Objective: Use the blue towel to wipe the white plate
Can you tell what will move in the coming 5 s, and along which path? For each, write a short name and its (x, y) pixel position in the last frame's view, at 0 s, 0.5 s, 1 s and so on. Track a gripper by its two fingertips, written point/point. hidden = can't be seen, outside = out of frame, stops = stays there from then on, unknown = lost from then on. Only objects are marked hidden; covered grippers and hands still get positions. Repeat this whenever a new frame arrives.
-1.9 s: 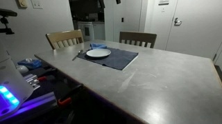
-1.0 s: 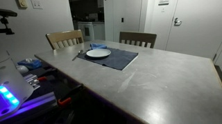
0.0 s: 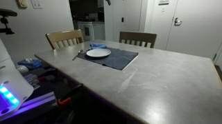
gripper: outside/(111, 4) outside/(110, 4) (122, 8)/(112, 11) (121, 12)/(111, 14) (115, 17)/(106, 18) (111, 25)/(102, 24) (110, 32)/(102, 31) (109, 33)/(101, 33) (105, 37)/(97, 37) (103, 44)/(96, 42) (102, 45)/(94, 44)

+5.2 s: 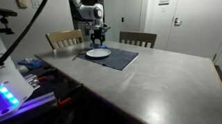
blue towel: (98, 46) (98, 46) (98, 46) (98, 46) (97, 45) (96, 43) (95, 43) (97, 45) (99, 46) (98, 49) (96, 50)
gripper: (101, 45)/(94, 44) (100, 46)/(93, 45) (98, 47)/(94, 46) (96, 47)/(95, 47) (96, 45)/(95, 45) (95, 42)/(94, 42) (93, 43)/(93, 43) (95, 45)/(94, 45) (97, 44)/(97, 44) (96, 49)/(95, 49) (95, 51)/(94, 51)

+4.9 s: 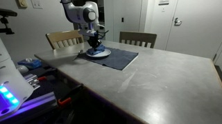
blue towel: (96, 50) (96, 51) (98, 51) (99, 52) (101, 52) (105, 51) (103, 50) (101, 51) (100, 52) (101, 52) (102, 51)
gripper: (95, 51)/(94, 51) (95, 52)/(95, 52) (96, 53)/(95, 53) (97, 55)/(96, 55) (100, 55)/(99, 54) (104, 53)/(104, 53) (101, 52)/(101, 51) (99, 53)/(98, 52) (98, 54)/(98, 54) (100, 56)/(99, 55) (103, 55)/(102, 55)

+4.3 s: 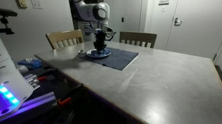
blue towel: (101, 52) (101, 51) (102, 50) (102, 49) (101, 51) (101, 52) (105, 50) (105, 42) (104, 35) (102, 39) (101, 44)
gripper: (99, 55)/(98, 55) (101, 56)/(100, 55) (105, 52)/(105, 52) (102, 51)/(101, 51) (99, 53)/(98, 53) (100, 54)/(99, 54) (103, 52)/(103, 52) (105, 40)/(104, 41) (103, 34)/(103, 34) (100, 38)/(100, 39) (100, 44)/(99, 44)

